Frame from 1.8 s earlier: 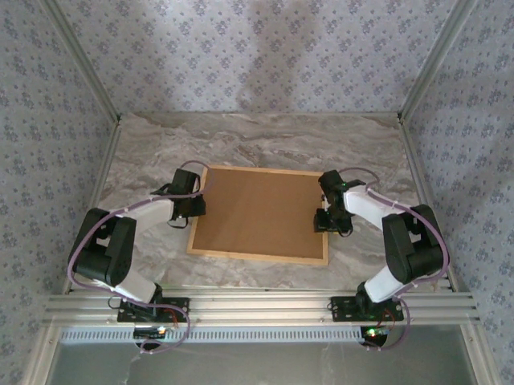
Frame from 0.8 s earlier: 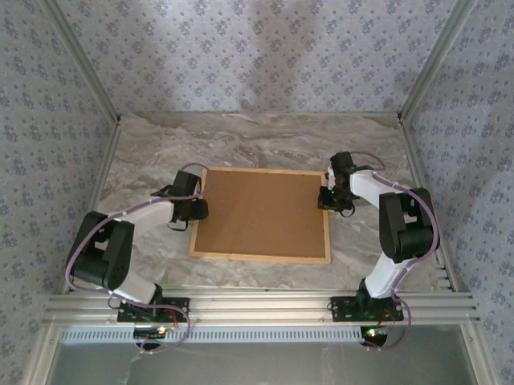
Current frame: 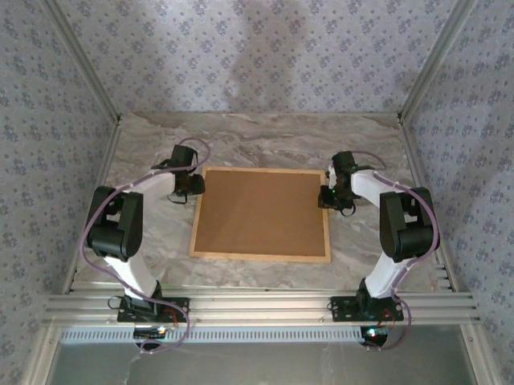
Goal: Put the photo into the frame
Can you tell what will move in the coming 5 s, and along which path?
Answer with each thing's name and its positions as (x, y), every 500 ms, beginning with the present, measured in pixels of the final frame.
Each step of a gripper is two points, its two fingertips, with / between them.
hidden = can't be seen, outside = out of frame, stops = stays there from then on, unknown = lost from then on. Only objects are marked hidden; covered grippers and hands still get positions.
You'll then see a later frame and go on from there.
robot's left gripper: (189, 189)/(199, 188) (192, 188)/(203, 186) (193, 185)/(205, 183) (196, 184)/(210, 183) (192, 184)/(206, 182) (193, 181)/(203, 179) (196, 182)/(205, 181) stops

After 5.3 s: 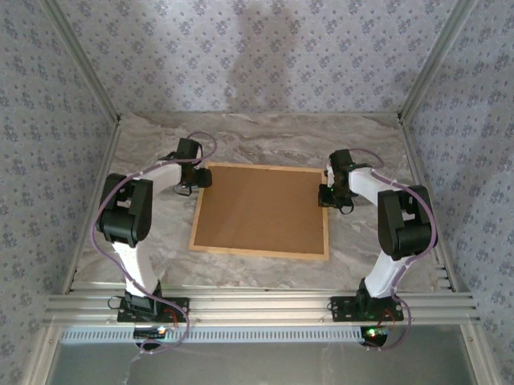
wooden picture frame with photo: (261, 209) (261, 209) (261, 209) (261, 210) (263, 212) (267, 220) stops
robot's left gripper: (195, 184)/(208, 182) (195, 184)/(208, 183) (195, 184)/(209, 183) (201, 185)/(216, 185) (202, 193)/(215, 191) (195, 205)/(209, 201) (195, 196)/(204, 194) (197, 197)/(205, 195) (198, 199)/(205, 197) stops

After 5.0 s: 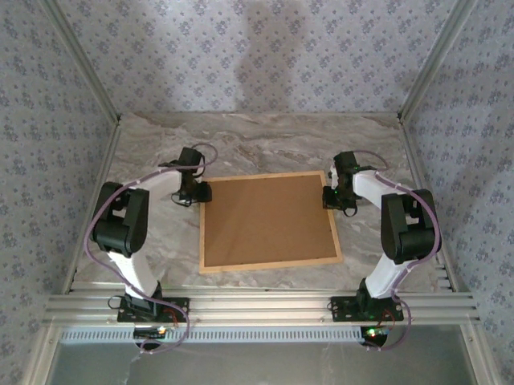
robot's left gripper: (199, 200)/(208, 200) (193, 197)/(206, 196) (189, 220)/(203, 217) (193, 241)/(202, 238) (195, 243)/(204, 241) (190, 241)/(203, 238) (190, 242)/(200, 240) (192, 244)/(201, 241) (194, 245)/(204, 242) (196, 246)/(206, 243) (189, 238)/(204, 235)

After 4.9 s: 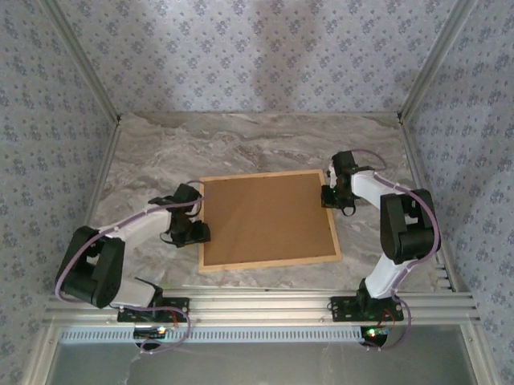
wooden picture frame with photo: (266, 218) (253, 210) (251, 209) (251, 208) (252, 207) (251, 205) (247, 198) stops
robot's left gripper: (192, 243)/(206, 240) (209, 196)/(225, 195) (272, 226)/(278, 241) (281, 238)/(282, 251) (284, 242)/(285, 246) (284, 240)/(284, 240) (282, 230)/(282, 231) (285, 223)/(288, 234) (289, 229)/(289, 236) (290, 232)/(290, 234) (286, 233)/(286, 234)
robot's right gripper: (324, 205)/(329, 205) (310, 192)/(316, 194) (311, 183)/(326, 187) (318, 199)/(334, 203) (314, 214)/(330, 218) (313, 226)/(328, 230) (310, 225)/(324, 231) (314, 223)/(329, 228) (315, 223)/(329, 229) (314, 222)/(329, 228) (312, 220)/(326, 226)

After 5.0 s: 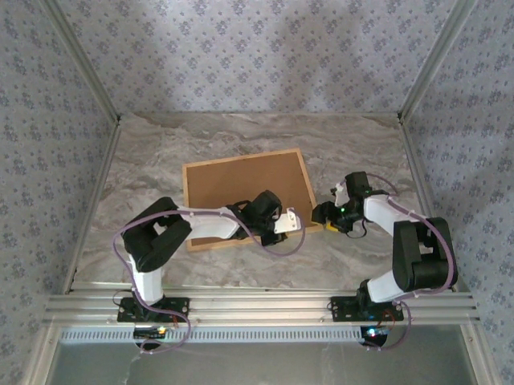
wooden picture frame with photo: (247, 198) (247, 197) (246, 197) (242, 193) (242, 193) (242, 193) (243, 192) (243, 192) (241, 192) stops
robot's left gripper: (286, 233)/(286, 234) (285, 232)/(285, 233) (284, 231)/(284, 231) (285, 225)/(286, 230) (281, 223)/(283, 235) (284, 230)/(284, 230) (284, 228)/(284, 229) (284, 227)/(284, 227) (282, 226)/(282, 227) (275, 220)/(278, 240) (273, 216)/(272, 235)
robot's right gripper: (312, 220)/(326, 226) (309, 220)/(322, 225) (308, 219)/(319, 225) (310, 219)/(316, 222) (311, 219)/(318, 222) (311, 219)/(318, 223) (309, 220)/(319, 224) (305, 217)/(314, 222) (307, 218)/(311, 220) stops

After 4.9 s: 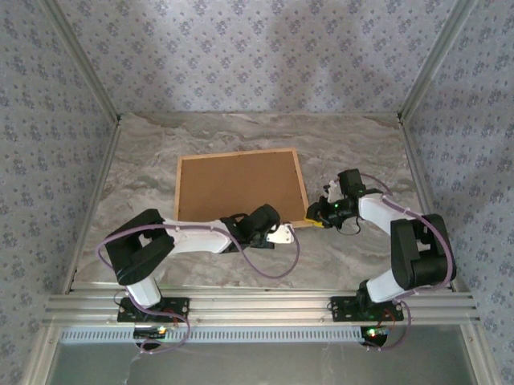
wooden picture frame with photo: (239, 190) (239, 189) (238, 184) (233, 176) (212, 164) (198, 170) (198, 173) (198, 174) (198, 173) (202, 161) (221, 152)
robot's left gripper: (272, 217)/(272, 236) (275, 217)/(274, 230) (275, 215)/(275, 220) (259, 199)/(260, 204) (234, 171)/(236, 177) (226, 166)/(227, 171) (228, 171)/(228, 176) (228, 172)/(229, 177) (229, 171)/(230, 176) (226, 144)/(237, 170) (206, 123)/(232, 145)
robot's right gripper: (305, 218)/(309, 221) (305, 218)/(309, 221) (306, 211)/(312, 215) (309, 169)/(319, 168) (287, 160)/(297, 145) (275, 175)/(281, 153) (263, 186)/(266, 165) (259, 179)/(260, 167) (259, 174)/(259, 168) (259, 170)/(260, 164) (271, 138)/(274, 136)

